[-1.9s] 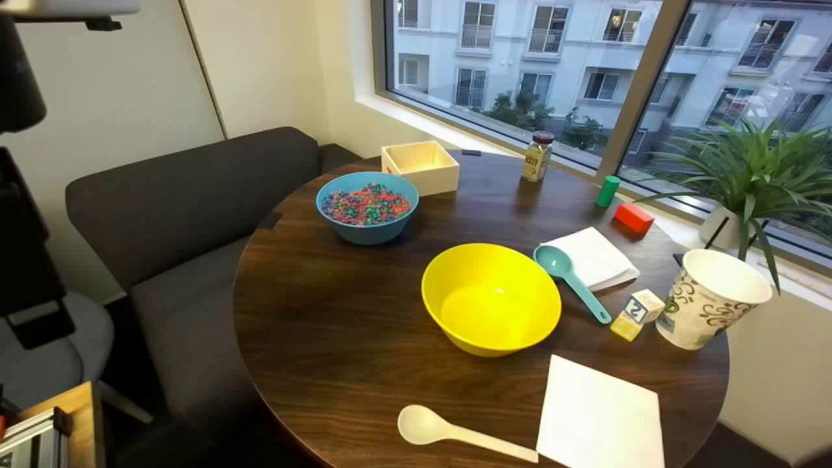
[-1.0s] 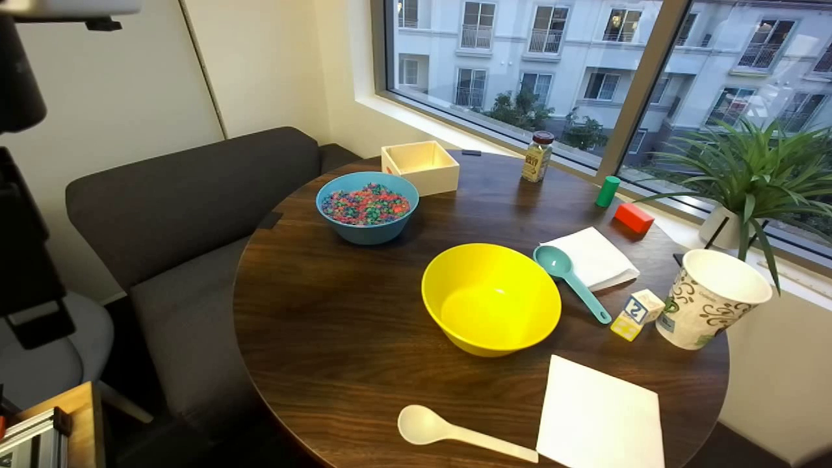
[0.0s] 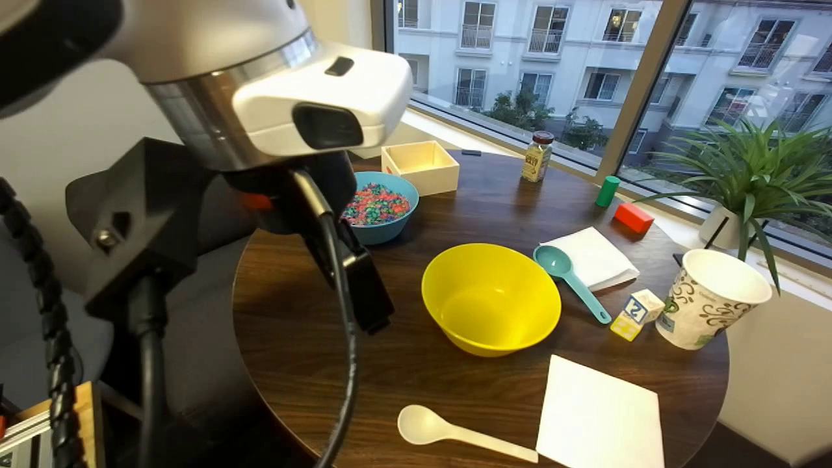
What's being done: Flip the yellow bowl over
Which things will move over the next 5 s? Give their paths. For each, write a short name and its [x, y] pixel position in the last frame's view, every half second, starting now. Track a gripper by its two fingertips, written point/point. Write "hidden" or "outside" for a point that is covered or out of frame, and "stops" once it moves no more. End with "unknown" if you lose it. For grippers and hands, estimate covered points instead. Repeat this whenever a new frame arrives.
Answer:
yellow bowl: [491, 299] [491, 299] [491, 299] [491, 299] [491, 299] [491, 299] [491, 299] [491, 297] [500, 284] [494, 286] [485, 290]
gripper: [379, 326]/[341, 269] [387, 326]/[348, 270] [451, 358]/[407, 296] [490, 369]/[447, 303] [514, 385]/[473, 316] [527, 380]/[491, 311] [536, 376]/[503, 313] [534, 351]/[522, 319] [530, 330]/[528, 325] [531, 311]/[529, 307] [525, 293]/[521, 291]

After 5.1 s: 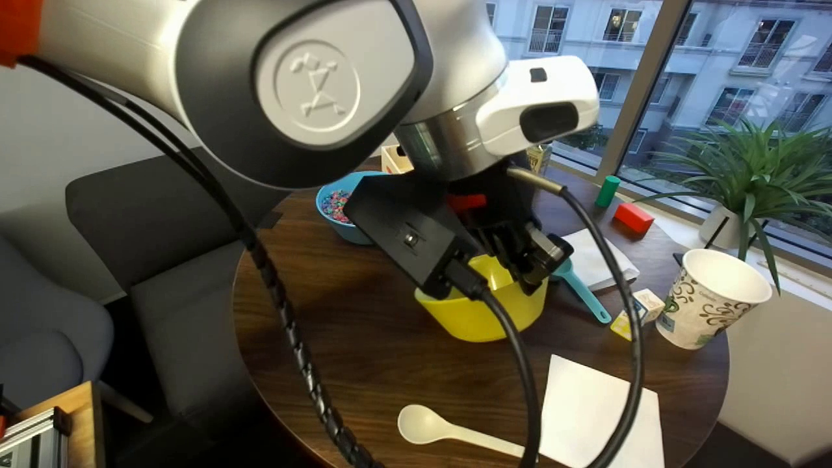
yellow bowl: [482, 291] [494, 289] [507, 256] [486, 274] [481, 271] [477, 269] [471, 271] [465, 286] [461, 293] [458, 294] [438, 295]
gripper: [531, 288]/[527, 286] [529, 250]/[525, 250] [523, 192]/[520, 195] [498, 221]/[495, 224] [488, 222]/[485, 224] [479, 198]/[477, 202] [457, 200]/[456, 204] [448, 215]/[447, 219] [444, 221]/[443, 225] [441, 220]/[440, 225] [439, 204]/[432, 240]

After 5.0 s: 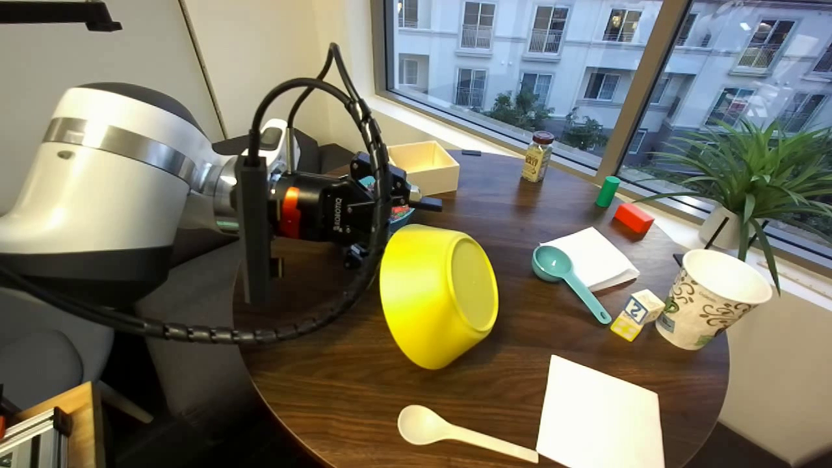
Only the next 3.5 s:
yellow bowl: [438, 295] [436, 300] [435, 308] [442, 318] [447, 325] [452, 332] [458, 339] [464, 347]
gripper: [439, 204]/[432, 240] [440, 196]/[425, 260] [443, 229]/[418, 281] [442, 253]/[410, 291] [435, 278]/[398, 294] [432, 286]/[395, 285] [441, 286]/[404, 277] [465, 296]/[430, 268]

